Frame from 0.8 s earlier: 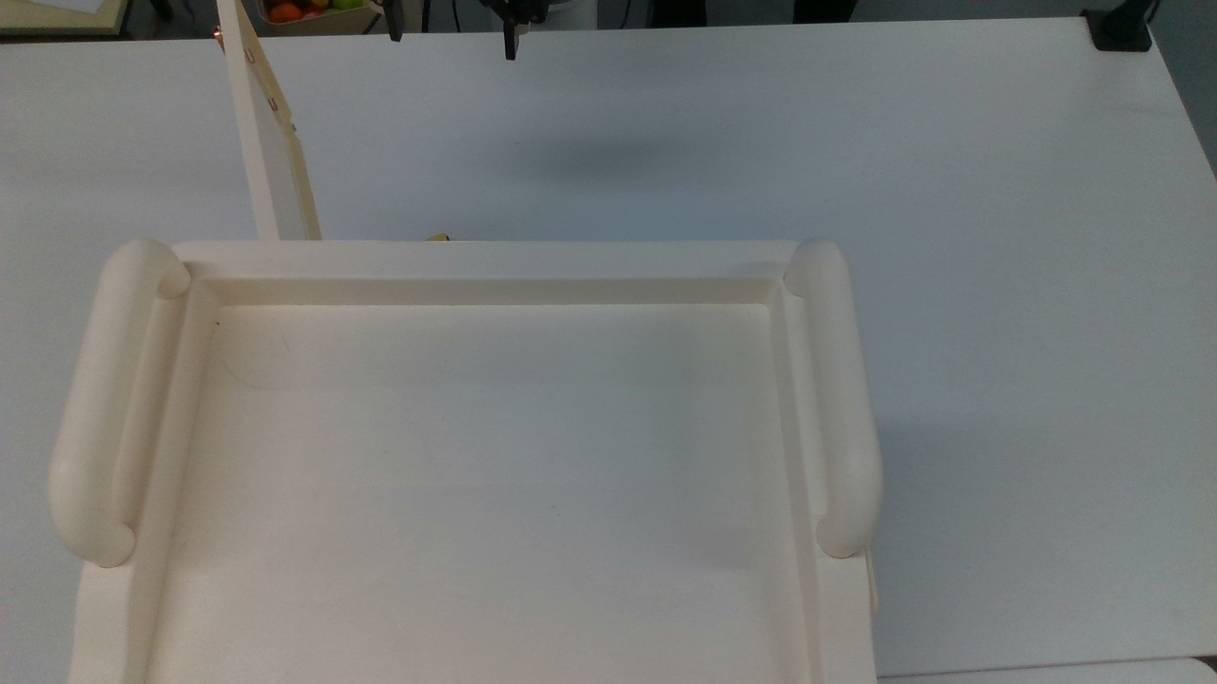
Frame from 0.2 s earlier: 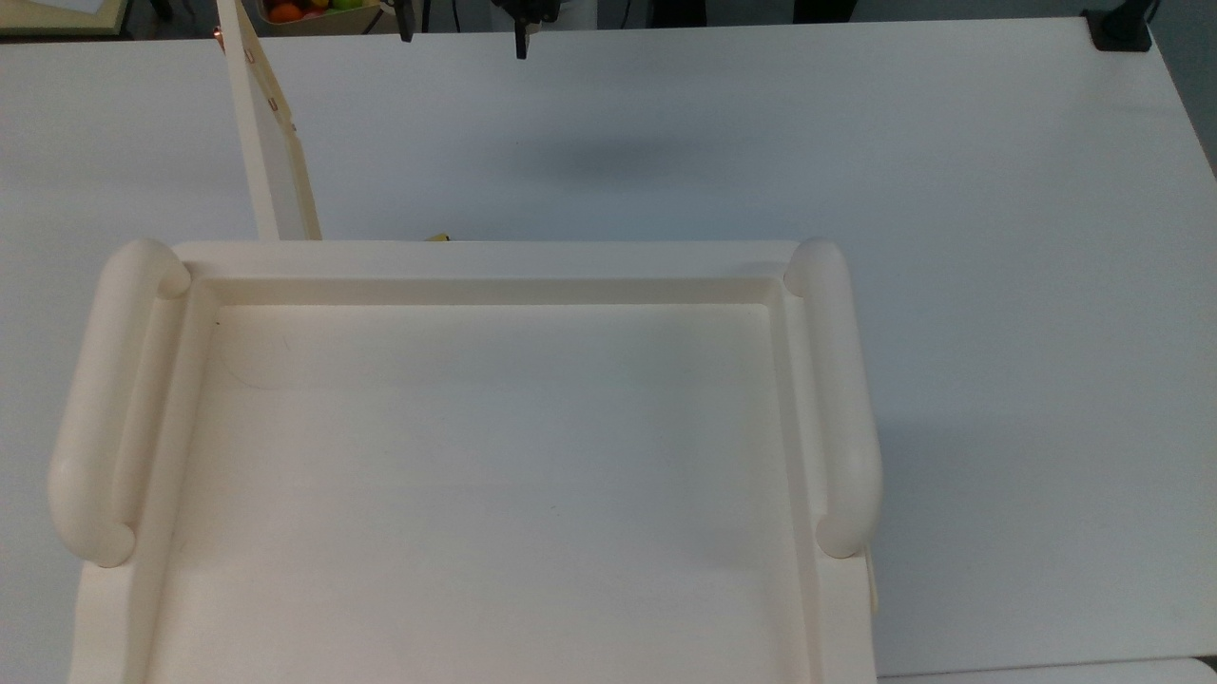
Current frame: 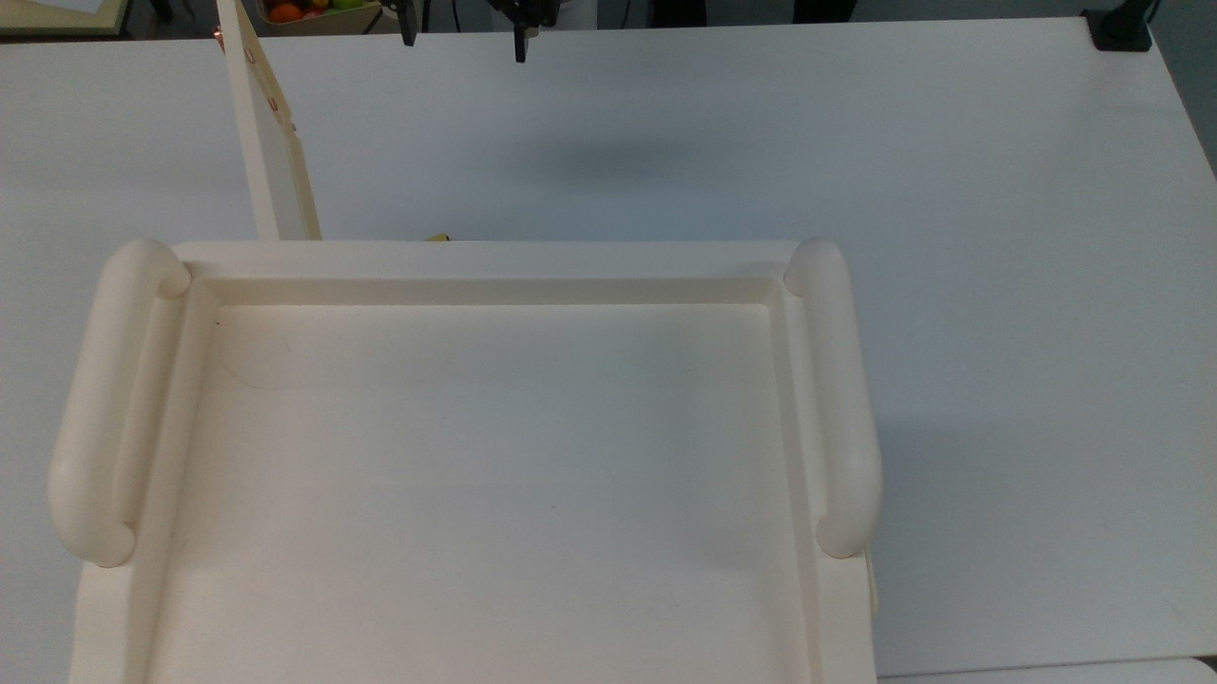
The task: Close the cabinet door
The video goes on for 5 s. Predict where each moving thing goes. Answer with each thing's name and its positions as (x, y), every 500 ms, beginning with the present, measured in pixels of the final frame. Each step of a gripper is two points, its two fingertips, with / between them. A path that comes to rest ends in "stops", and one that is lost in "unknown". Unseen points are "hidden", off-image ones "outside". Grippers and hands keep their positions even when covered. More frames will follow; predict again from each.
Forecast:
cream cabinet door: (283, 205) (283, 205) (283, 205) (283, 205) (283, 205) (283, 205) (283, 205) (283, 205) (338, 205) (461, 244) (510, 317)
black two-finger gripper: (409, 44)/(519, 61) (445, 63)/(492, 70) (465, 67)/(475, 69) (441, 13)/(451, 15) outside outside (164, 51)/(179, 47) (167, 105)/(182, 101) (254, 135)/(267, 131) (459, 183)/(470, 181) (502, 287)/(514, 287)

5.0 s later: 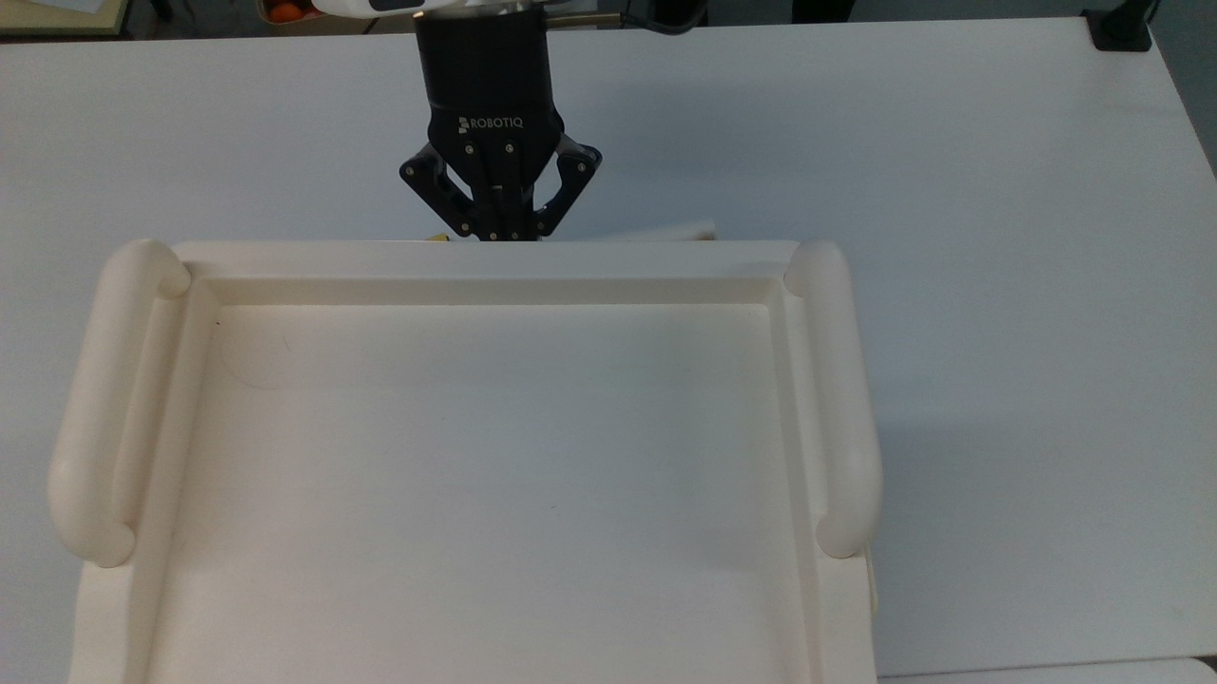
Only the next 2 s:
black two-finger gripper: (502, 287)/(513, 287) (506, 289)/(517, 289) (502, 190)/(512, 190) (499, 88)/(508, 88) (508, 36)/(515, 36)

